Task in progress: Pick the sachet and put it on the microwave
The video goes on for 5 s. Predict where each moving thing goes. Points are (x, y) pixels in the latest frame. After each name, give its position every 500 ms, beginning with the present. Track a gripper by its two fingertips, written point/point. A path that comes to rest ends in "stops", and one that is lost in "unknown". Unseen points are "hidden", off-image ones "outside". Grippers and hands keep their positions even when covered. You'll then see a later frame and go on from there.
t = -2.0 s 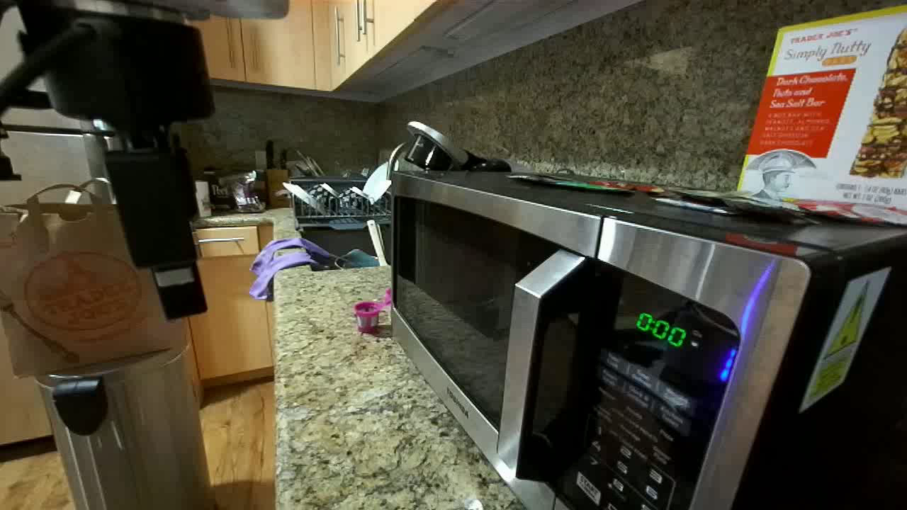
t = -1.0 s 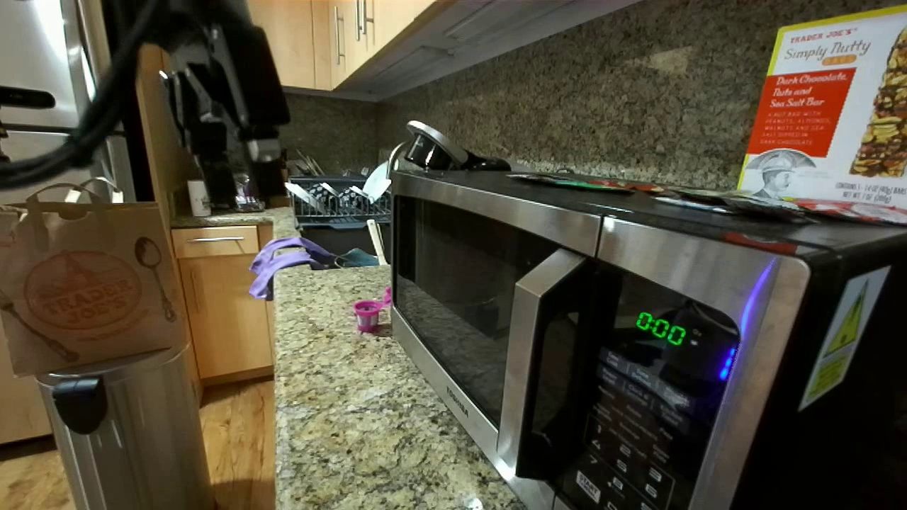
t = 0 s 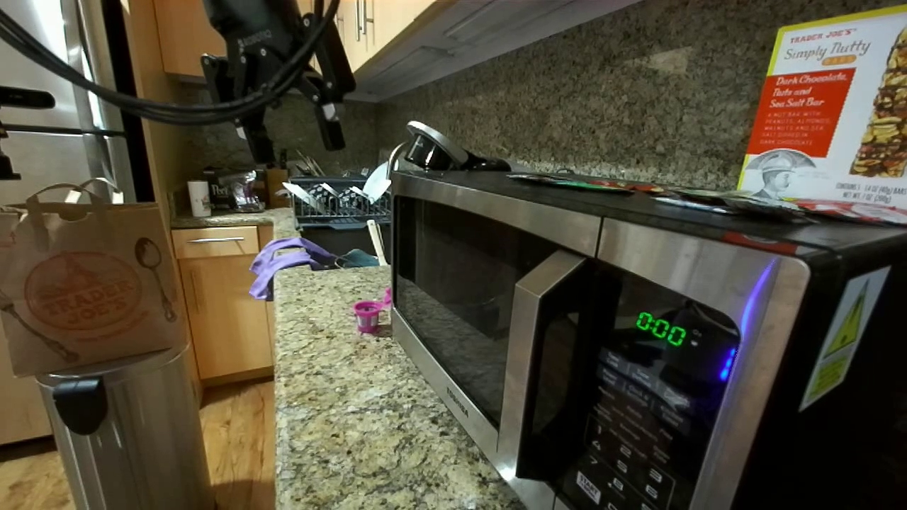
gripper: (334, 152)/(270, 165) (325, 167)/(281, 162) (329, 174)/(286, 175) (324, 180)/(277, 181) (306, 192)/(252, 193) (327, 184)/(268, 191) (377, 182)/(324, 197) (381, 188)/(329, 204) (377, 210)/(326, 223) (392, 211)/(343, 224) (400, 216)/(350, 229)

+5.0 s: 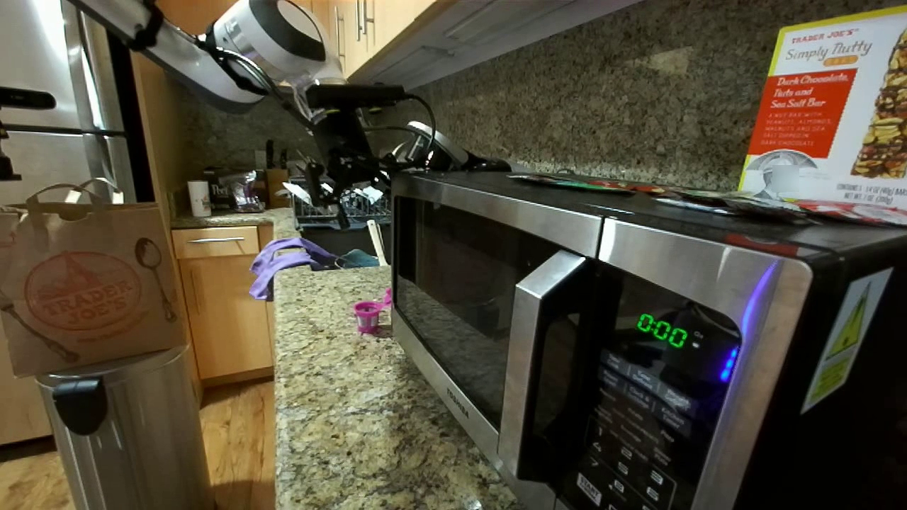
gripper: (400, 216)/(350, 229) (410, 216)/(363, 231) (410, 216)/(362, 231) (405, 223)/(361, 238) (418, 226)/(376, 243) (431, 221)/(392, 243) (430, 222)/(393, 248) (429, 223)/(394, 251) (432, 224)/(397, 252) (435, 210)/(406, 240) (427, 230)/(410, 245)

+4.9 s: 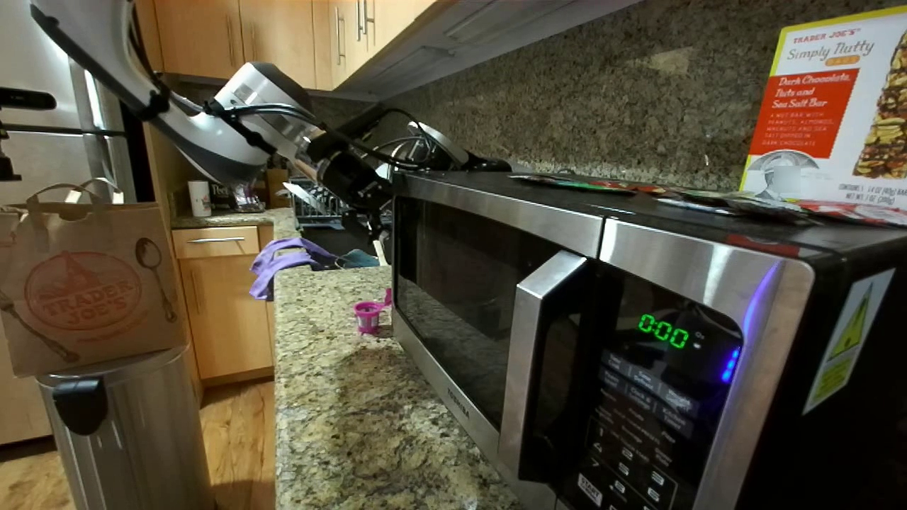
clear plastic snack sachet: hidden hidden hidden (441, 166) (454, 163) (472, 160) (489, 157) stops
small pink plastic cup: (370, 316) (370, 316) (375, 317) (380, 318) (382, 322) (383, 325) stops
gripper: (429, 224)/(408, 244) (426, 236)/(421, 240) (431, 224)/(429, 227) (440, 175)/(438, 177) (485, 104)/(483, 107) (520, 85)/(517, 89) (526, 156)/(502, 172) (542, 68)/(472, 113) (459, 55)/(364, 94) (283, 177)/(184, 182) (243, 158)/(154, 163)

